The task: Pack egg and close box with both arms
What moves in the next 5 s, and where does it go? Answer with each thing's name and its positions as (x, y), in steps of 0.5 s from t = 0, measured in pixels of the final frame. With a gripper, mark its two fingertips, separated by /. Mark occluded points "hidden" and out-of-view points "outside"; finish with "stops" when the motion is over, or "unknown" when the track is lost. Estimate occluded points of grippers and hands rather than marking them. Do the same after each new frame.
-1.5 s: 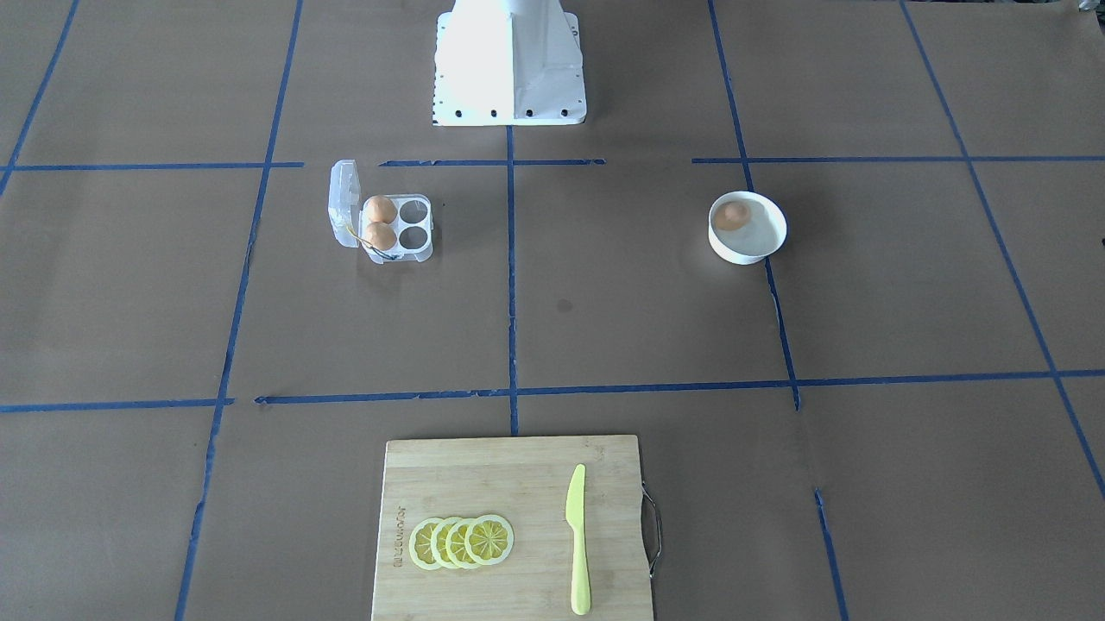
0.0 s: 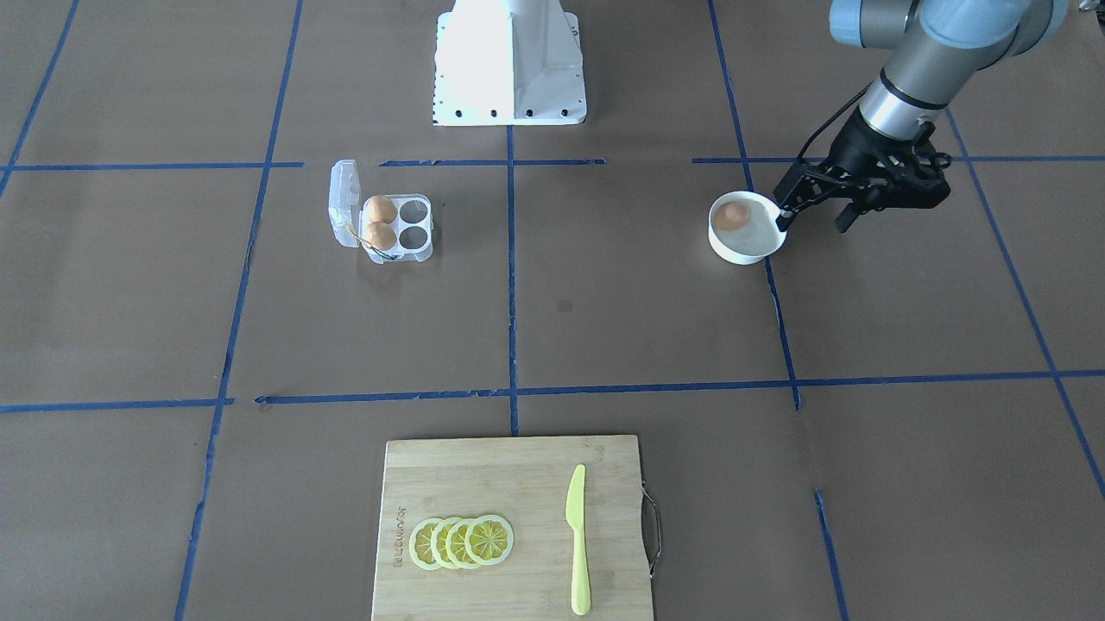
brown egg: (732, 216) (732, 216) (732, 216) (733, 216) (733, 216) (734, 215) (734, 214) (734, 213) (746, 214) (728, 214) (630, 210)
robot's left gripper: (837, 230)/(781, 228) (784, 218)/(734, 221) (775, 217)/(725, 220) (770, 222)/(724, 225) (764, 222)/(719, 225) (757, 218)/(713, 220) (752, 216)/(710, 218) (748, 216)/(713, 218) (754, 216)/(719, 219) (770, 217)/(733, 221) (661, 227)/(624, 231)

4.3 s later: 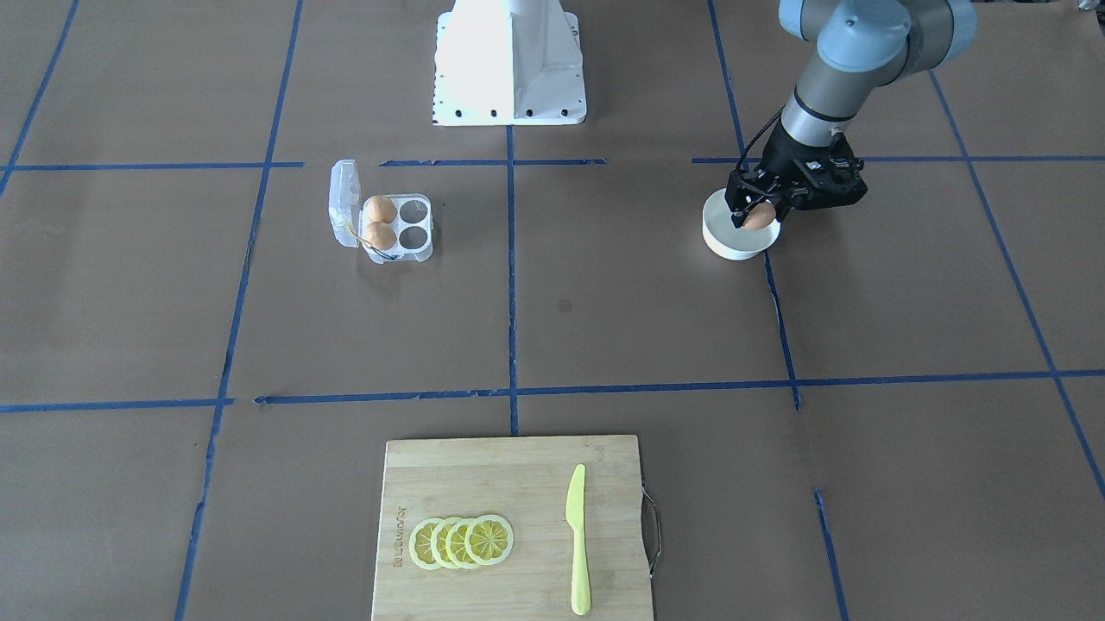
brown egg: (758, 216) (660, 211) (565, 207) (502, 212) (440, 217) (414, 219) (407, 219) (407, 225) stops
robot's left gripper: (772, 220)/(736, 224) (708, 223)/(671, 227) (577, 211)/(542, 208) (496, 207)/(461, 197) (443, 225)/(409, 213) (424, 233)/(389, 221) (421, 227)/(387, 216) (414, 225)/(379, 214) (425, 226)/(375, 208) (432, 232)/(380, 213) (475, 226)/(416, 209)

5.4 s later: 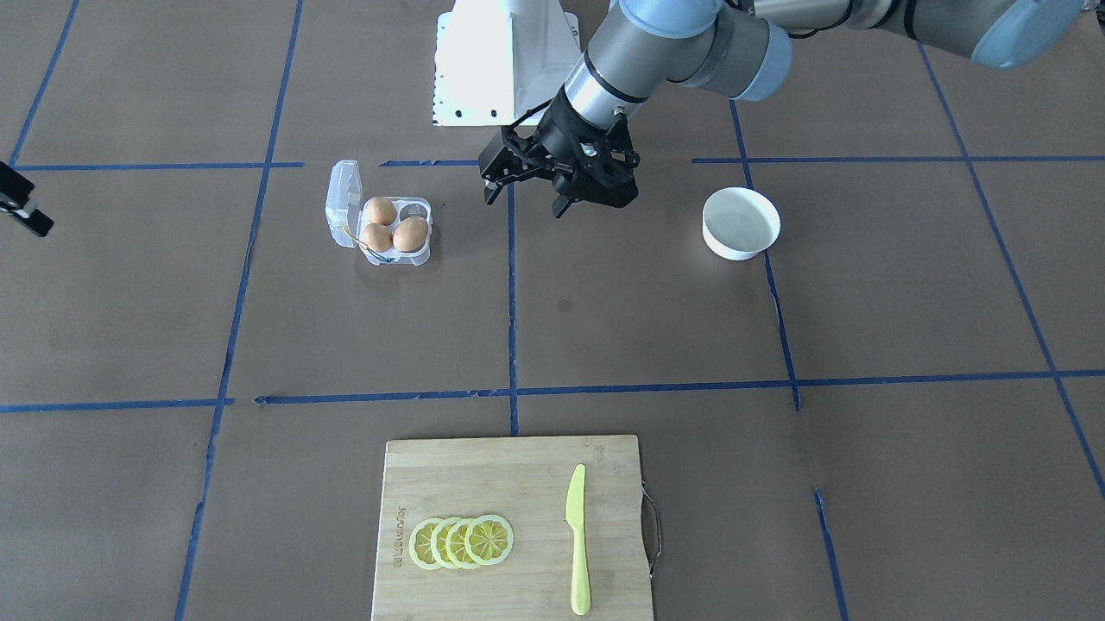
robot's left gripper: (552, 213)/(490, 199) (660, 223)/(590, 216) (757, 247)/(682, 238) (781, 252)/(703, 242) (814, 261)/(734, 250) (886, 275)/(806, 261) (1027, 281)/(944, 258) (1086, 279)/(1009, 255) outside/(1100, 241) outside outside
robot's right gripper: (41, 224)/outside (191, 213)/(175, 215) (274, 198)/(274, 198) (345, 205)/(345, 205) (447, 197)/(447, 197) (519, 175)/(505, 180) (513, 174)/(454, 189) (381, 231)/(303, 243) (119, 256)/(22, 280) outside outside

